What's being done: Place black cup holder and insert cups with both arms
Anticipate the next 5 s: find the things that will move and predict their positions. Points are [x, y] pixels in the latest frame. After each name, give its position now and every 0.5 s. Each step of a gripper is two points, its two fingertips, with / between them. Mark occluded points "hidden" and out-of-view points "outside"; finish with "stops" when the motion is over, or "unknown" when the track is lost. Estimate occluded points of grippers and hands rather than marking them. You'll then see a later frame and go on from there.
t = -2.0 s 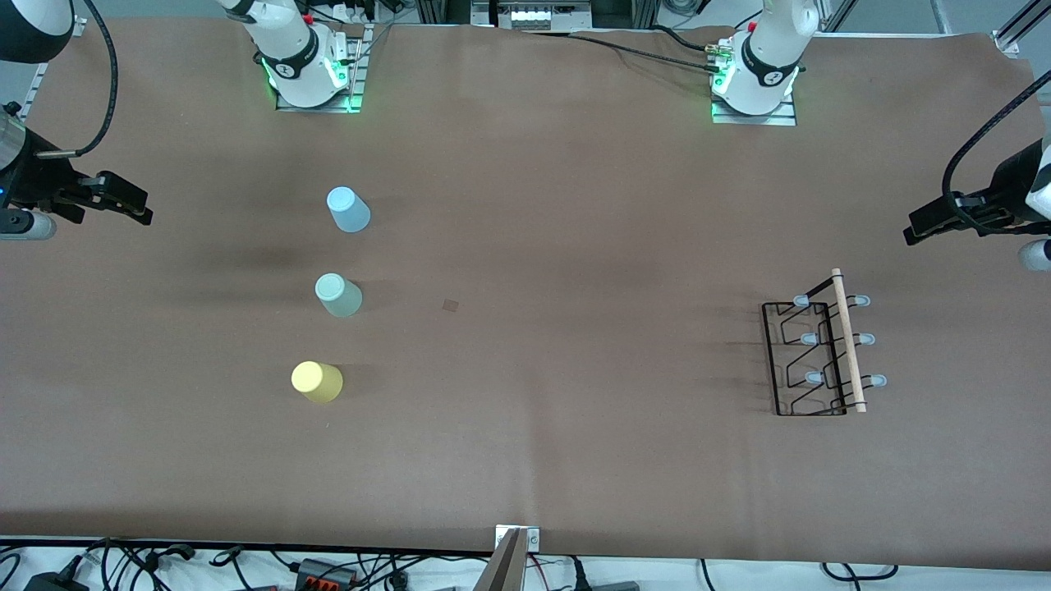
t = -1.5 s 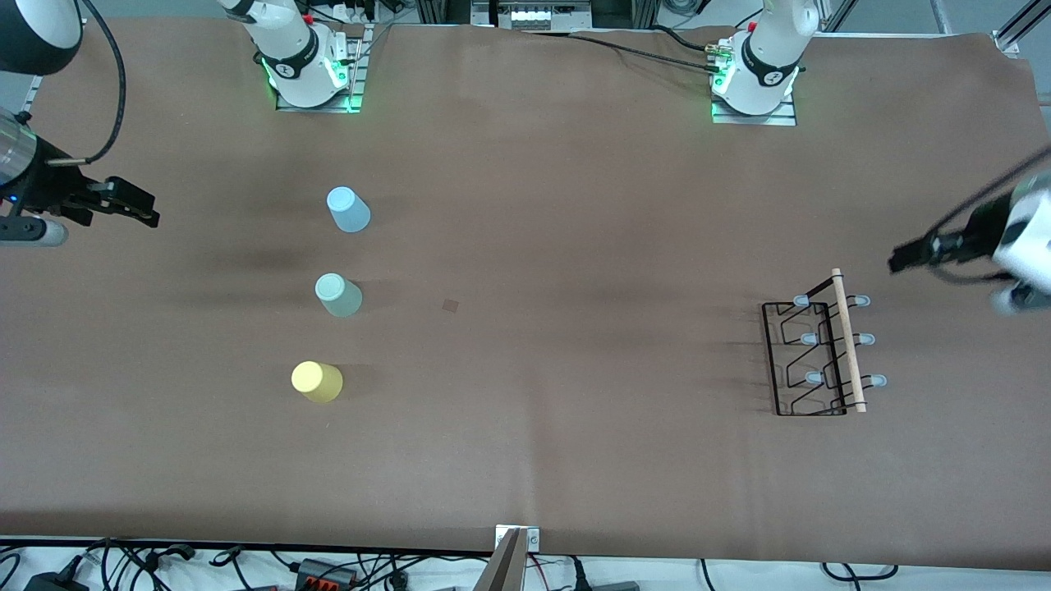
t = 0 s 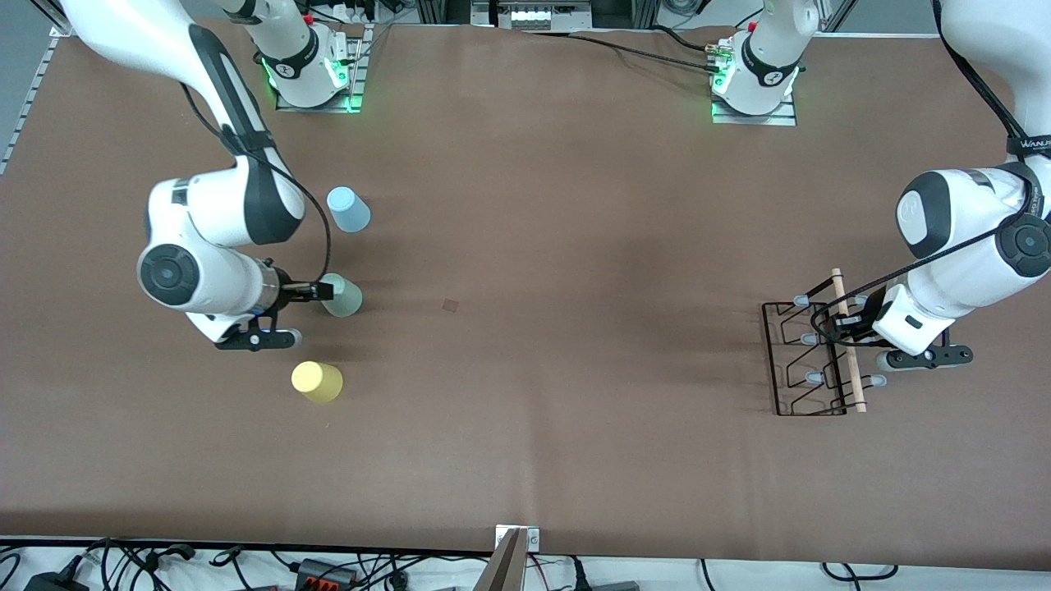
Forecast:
black wire cup holder with wooden handle: [819, 350] [775, 328] [705, 314] [616, 307] [534, 300] stops
pale green cup: [338, 295] [338, 295] [336, 297] [333, 299] [330, 300] [325, 300] [383, 283] [451, 260] [492, 243] [498, 245] [502, 248]
robot's left gripper: [832, 339]/[854, 337] [808, 319]/[816, 319] [680, 282]/[690, 283] [553, 261]/[562, 262] [524, 271]/[532, 273] [528, 289]/[551, 291] [697, 340]/[753, 325] [894, 309]/[956, 289] [896, 268]/[966, 260] [902, 250]/[975, 244] [906, 228]/[971, 221]
robot's right gripper: [278, 296]/[324, 295] [303, 293]/[346, 294] [310, 285]/[352, 288] [315, 287]/[350, 290] [302, 291]/[334, 293] [288, 292]/[322, 295] [345, 279]/[377, 286] [437, 242]/[468, 256] [475, 222]/[505, 237] [481, 224]/[510, 239] [483, 232]/[518, 252]

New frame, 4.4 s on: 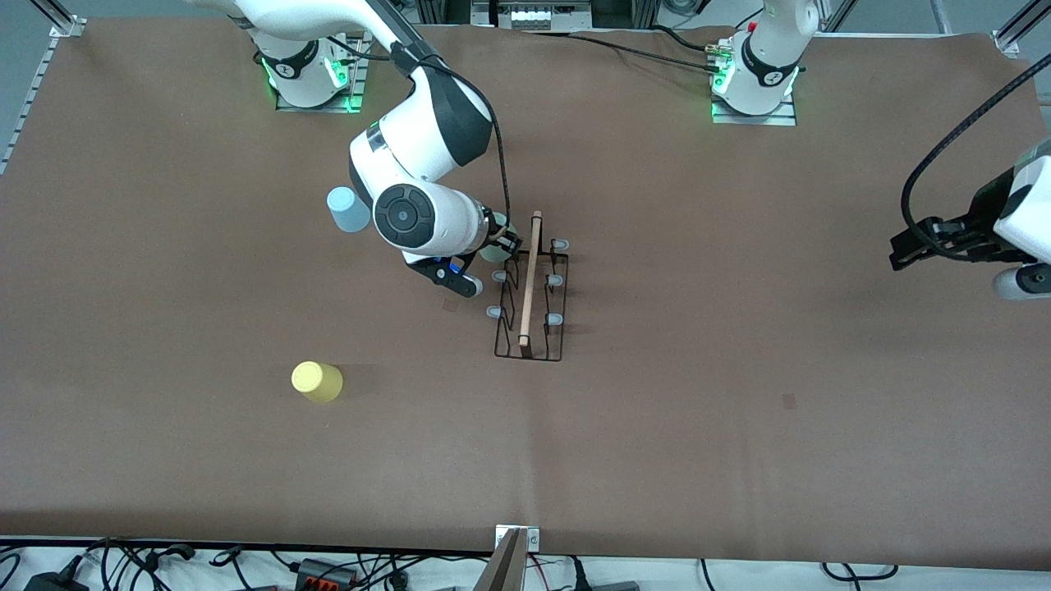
yellow cup: [317, 381] [317, 381] [317, 381] [317, 381] [317, 381] [317, 381] [317, 381] [324, 383] [383, 358] [443, 332] [477, 320]
robot's left gripper: [895, 263]/[966, 256] [903, 223]/[969, 217] [911, 239]/[977, 232] [923, 246]/[991, 238] [927, 247]/[995, 239] stops
robot's right gripper: [479, 223]/[509, 238] [485, 232]/[514, 248] [459, 253]/[498, 279] [338, 341]/[378, 366] [285, 372]/[330, 381] [283, 374]/[328, 379] [287, 376]/[323, 380] [294, 381]/[325, 383] [355, 347]/[390, 352] [432, 314]/[465, 325] [458, 307]/[489, 319]

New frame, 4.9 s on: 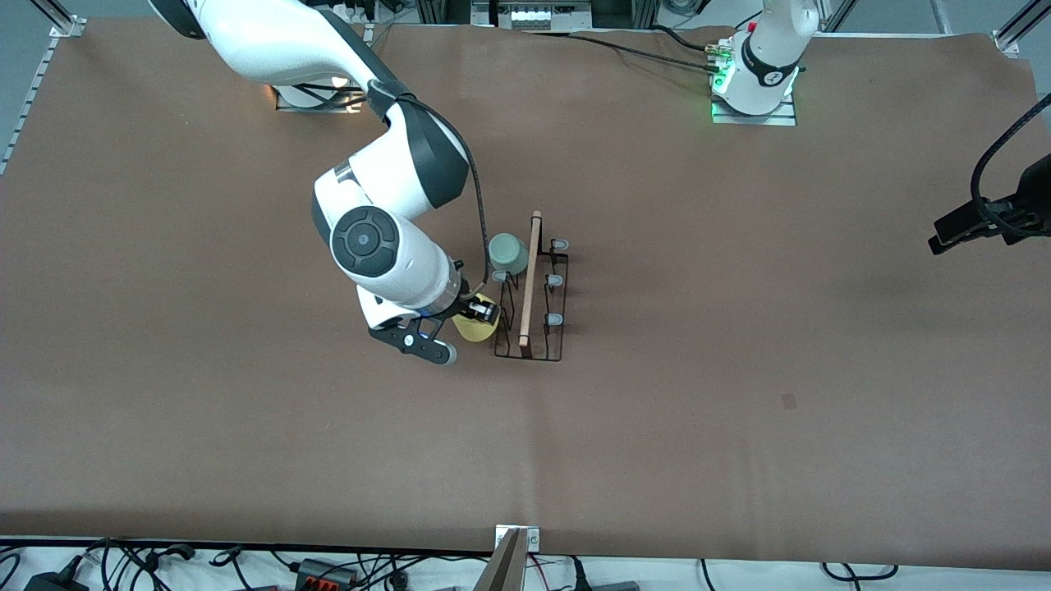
yellow cup: [475, 318] [484, 323] [490, 323] stops
robot's right gripper: [451, 305]/[483, 317] [464, 309]/[495, 322] [469, 316]/[500, 329] [443, 308]/[488, 328] [319, 328]/[372, 341] [175, 324]/[233, 332] [67, 274]/[129, 277] [71, 252]/[134, 253] [82, 231]/[145, 232] stops

